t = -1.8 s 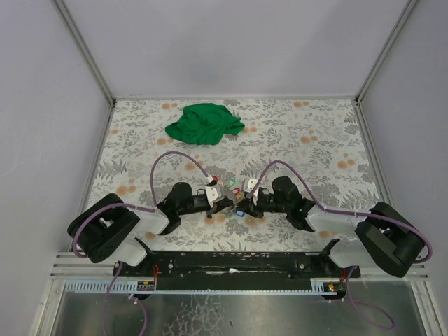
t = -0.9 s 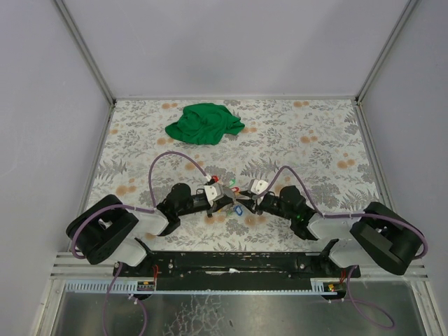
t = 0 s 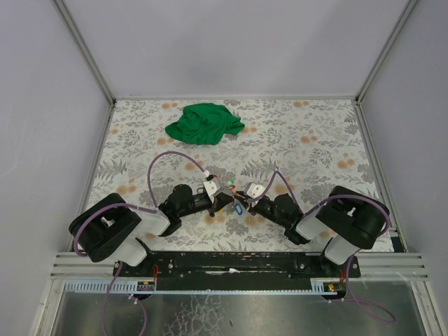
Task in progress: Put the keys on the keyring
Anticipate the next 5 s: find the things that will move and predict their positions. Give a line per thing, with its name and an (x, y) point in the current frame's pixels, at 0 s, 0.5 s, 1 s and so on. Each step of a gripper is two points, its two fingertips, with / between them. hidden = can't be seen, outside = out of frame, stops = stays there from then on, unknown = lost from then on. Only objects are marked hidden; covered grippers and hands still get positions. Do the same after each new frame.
robot's right gripper: (234, 195)/(236, 192) (236, 191)/(236, 191) (236, 192)/(236, 192) (233, 193)/(233, 193) (233, 194)/(233, 194) (232, 193)/(232, 193) (233, 193)/(233, 193) (235, 196)/(236, 195) (245, 194)/(251, 188) (258, 196)/(263, 192) (254, 196)/(257, 193)

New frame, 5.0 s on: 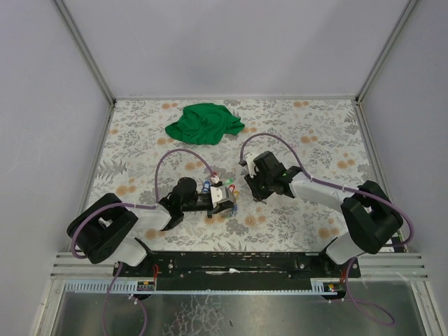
black-headed key: (258, 199) (258, 199) (258, 199) (251, 201) (243, 209) (240, 212) stops
robot's left gripper: (235, 205)/(235, 205) (235, 205)/(235, 206) (235, 205)/(235, 206) (235, 208)/(235, 208) (236, 211)/(236, 212) stops
robot's right gripper: (254, 196)/(257, 193) (254, 196)/(256, 194) (255, 196)/(255, 196) (254, 198)/(254, 198) (247, 209)/(247, 209) (244, 215)/(244, 215) (242, 215)/(242, 215) stops

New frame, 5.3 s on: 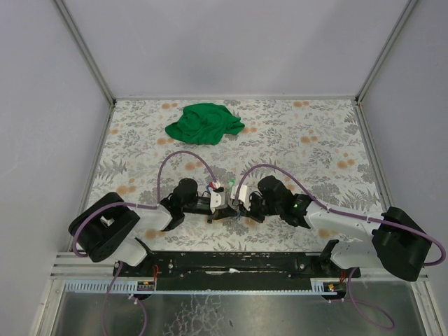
robot's left gripper: (238, 214)/(238, 215) (238, 216)/(238, 217) (238, 213)/(238, 214) (238, 210)/(238, 211) (238, 207)/(238, 208) (234, 205)/(234, 205) (230, 199)/(230, 200) (230, 195)/(230, 196) (233, 189)/(234, 193) (237, 195)/(238, 200) (239, 200)/(240, 205)
robot's right gripper: (240, 214)/(240, 214) (239, 216)/(239, 216) (239, 215)/(239, 215) (240, 213)/(240, 213) (240, 210)/(240, 210) (237, 209)/(237, 209) (234, 205)/(234, 205) (235, 201)/(235, 201) (239, 198)/(239, 198) (241, 200)/(241, 200) (241, 201)/(241, 201)

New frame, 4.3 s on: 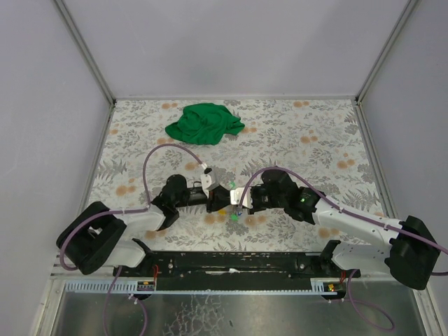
robot's left gripper: (235, 194)/(236, 200) (239, 198)/(240, 203) (240, 202)/(240, 202) (236, 199)/(236, 199) (233, 194)/(233, 194) (230, 191)/(233, 195) (236, 191)/(238, 197) (237, 199)/(238, 204) (239, 201)/(239, 202) (234, 195)/(234, 195) (233, 191)/(233, 192)
robot's right gripper: (240, 198)/(240, 198) (241, 201)/(241, 201) (242, 202)/(242, 202) (241, 205)/(241, 205) (237, 202)/(237, 202) (241, 197)/(241, 197) (242, 200)/(242, 200) (242, 202)/(242, 202) (241, 202)/(241, 202) (247, 209)/(247, 209) (241, 201)/(242, 195)

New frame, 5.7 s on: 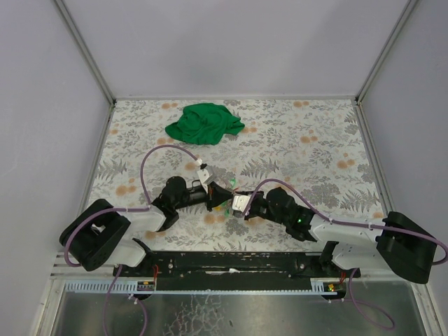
robot's left gripper: (233, 194)/(234, 195) (233, 195)/(234, 196) (231, 192)/(231, 193) (228, 190)/(228, 190) (229, 190)/(231, 192) (231, 192)/(233, 198) (235, 201)/(236, 205) (236, 201)/(236, 204) (235, 202)/(235, 202) (232, 198)/(233, 198) (231, 190)/(231, 190)
robot's right gripper: (234, 200)/(235, 192) (236, 196)/(237, 196) (235, 196)/(235, 196) (232, 197)/(232, 197) (238, 199)/(238, 199) (240, 202)/(240, 202) (239, 203)/(239, 203) (238, 204)/(238, 204) (239, 204)/(239, 204) (236, 208)/(236, 208) (241, 210)/(242, 208)

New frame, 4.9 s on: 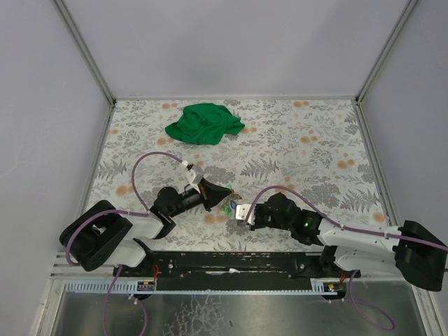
black-headed key: hidden (238, 204) (238, 206) hidden hidden hidden hidden hidden hidden hidden (243, 216)
robot's left gripper: (231, 189)/(231, 190) (232, 196)/(233, 197) (233, 197)/(233, 198) (233, 196)/(233, 197) (230, 192)/(231, 194) (232, 192)/(234, 197) (236, 194)/(238, 199) (238, 195)/(238, 196) (236, 196)/(236, 197) (233, 198)/(233, 199) (217, 179)/(223, 186)
robot's right gripper: (241, 212)/(241, 211) (241, 205)/(244, 196) (236, 207)/(239, 198) (236, 204)/(236, 204) (240, 201)/(240, 201) (242, 195)/(242, 195) (242, 195)/(242, 195) (243, 196)/(243, 196) (246, 198)/(246, 198) (242, 202)/(242, 202) (254, 184)/(254, 184)

